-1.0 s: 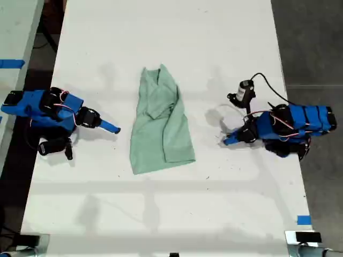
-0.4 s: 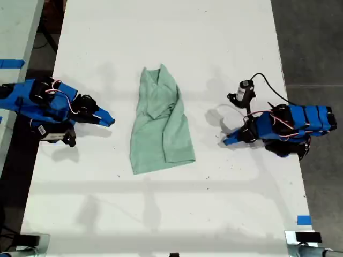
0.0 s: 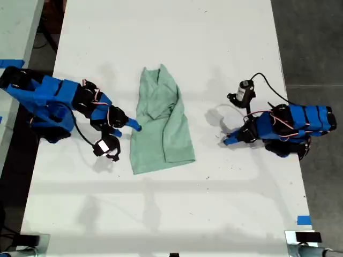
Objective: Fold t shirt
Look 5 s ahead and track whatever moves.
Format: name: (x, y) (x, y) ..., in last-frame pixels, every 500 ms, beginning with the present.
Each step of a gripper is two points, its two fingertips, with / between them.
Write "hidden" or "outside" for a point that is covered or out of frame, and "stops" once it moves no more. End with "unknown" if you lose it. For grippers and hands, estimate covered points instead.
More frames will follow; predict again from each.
green t-shirt: (160, 125) (160, 125) (156, 126) (151, 125) (152, 124) stops
robot's left gripper: (126, 135)/(138, 132) (130, 148)/(140, 145) (128, 148)/(128, 148) (132, 136)/(132, 136) (159, 144)/(169, 143) (129, 126)/(130, 126) (116, 131)/(116, 131) (117, 133)/(120, 130) (119, 127)/(122, 126) (119, 120)/(120, 120) (119, 113)/(119, 113)
robot's right gripper: (228, 139)/(226, 141) (228, 139)/(226, 141) (228, 139)/(226, 141) (228, 139)/(226, 141) (228, 139)/(226, 141) (228, 139)/(226, 141) (228, 139)/(226, 141) (228, 139)/(226, 141) (228, 139)/(227, 140) (228, 139)/(227, 140) (229, 131)/(228, 131)

